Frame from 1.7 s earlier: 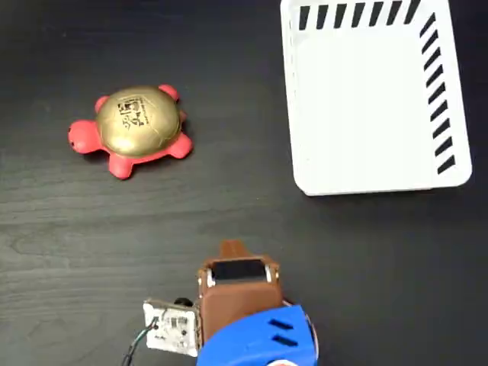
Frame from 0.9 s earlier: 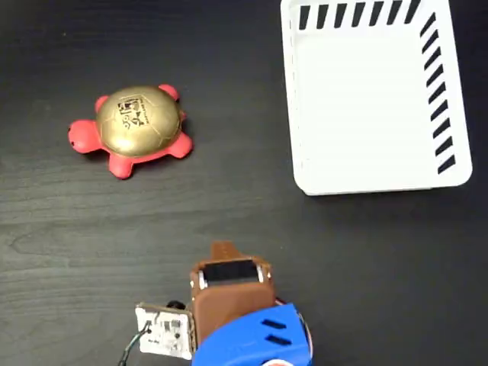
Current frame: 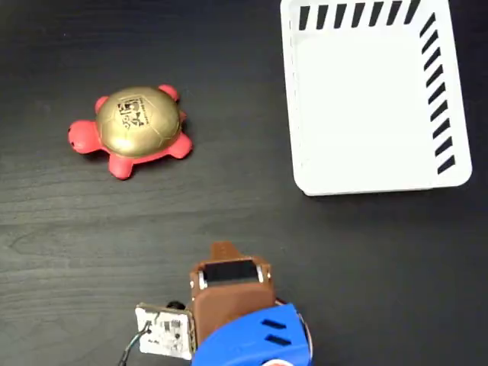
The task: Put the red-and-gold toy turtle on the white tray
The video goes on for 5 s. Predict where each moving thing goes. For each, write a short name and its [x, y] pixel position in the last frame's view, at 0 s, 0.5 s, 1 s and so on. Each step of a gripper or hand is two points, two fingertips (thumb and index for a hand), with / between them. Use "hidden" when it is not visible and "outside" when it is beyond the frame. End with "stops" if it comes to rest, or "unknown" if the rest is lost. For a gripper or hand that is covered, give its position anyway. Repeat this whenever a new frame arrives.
red-and-gold toy turtle: [133, 130] [133, 130] [133, 130] [133, 130] [133, 130] [133, 130] [133, 130] [133, 130] [144, 135] [184, 152] [186, 153]
white slotted plastic tray: [375, 93] [401, 91] [423, 89] [431, 89] [427, 92] [427, 92] [427, 92] [427, 92] [428, 93] [432, 95] [432, 95]
human hand: outside outside [486, 248]/[483, 153] [486, 248]/[486, 148] [486, 254]/[484, 156] [486, 274]/[486, 187] outside outside [376, 73]/[319, 86] [306, 47]/[215, 99] [277, 70]/[217, 93]

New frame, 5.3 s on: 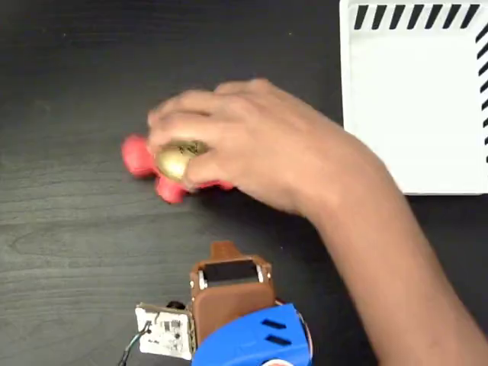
red-and-gold toy turtle: [187, 153] [203, 159] stops
brown robot gripper: [217, 243]/[227, 242] [217, 243]/[227, 242] [217, 243]/[227, 242] [217, 243]/[227, 242] [217, 243]/[227, 242] [217, 243]/[227, 242] [217, 243]/[227, 242] [217, 243]/[227, 242] [217, 243]/[227, 242] [214, 244]/[224, 243] [209, 233]/[216, 228]
human hand: [261, 82]/[217, 90] [221, 65]/[169, 81] outside outside outside outside outside outside outside outside outside

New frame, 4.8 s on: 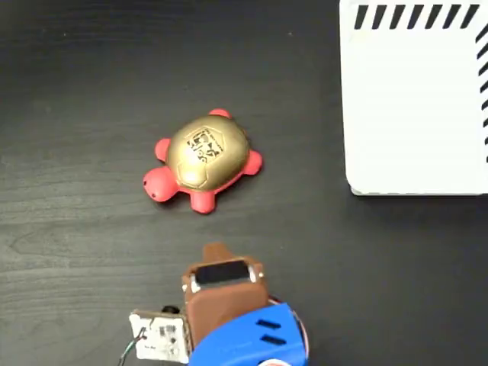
brown robot gripper: [209, 246]/[219, 244] [208, 214]/[212, 205] [208, 182]/[205, 165] [209, 160]/[198, 131] [216, 175]/[191, 122] [219, 183]/[188, 122] [223, 182]/[191, 122] [226, 181]/[194, 122] [226, 181]/[194, 122] [225, 181]/[196, 127] [223, 177]/[197, 127]

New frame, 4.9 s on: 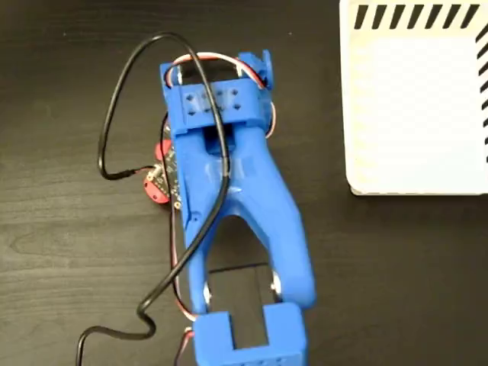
red-and-gold toy turtle: [204, 161] hidden [204, 88] [298, 52] [401, 53] [431, 72] [431, 82] [425, 91] stops
brown robot gripper: [224, 181]/[197, 130] [219, 168]/[195, 117] [217, 138]/[200, 85] [303, 80]/[306, 26] [398, 79]/[415, 27] [426, 97]/[448, 45] [425, 107]/[448, 56] [424, 114]/[453, 44] [356, 102]/[379, 53] [284, 88]/[300, 65] [219, 92]/[229, 91]

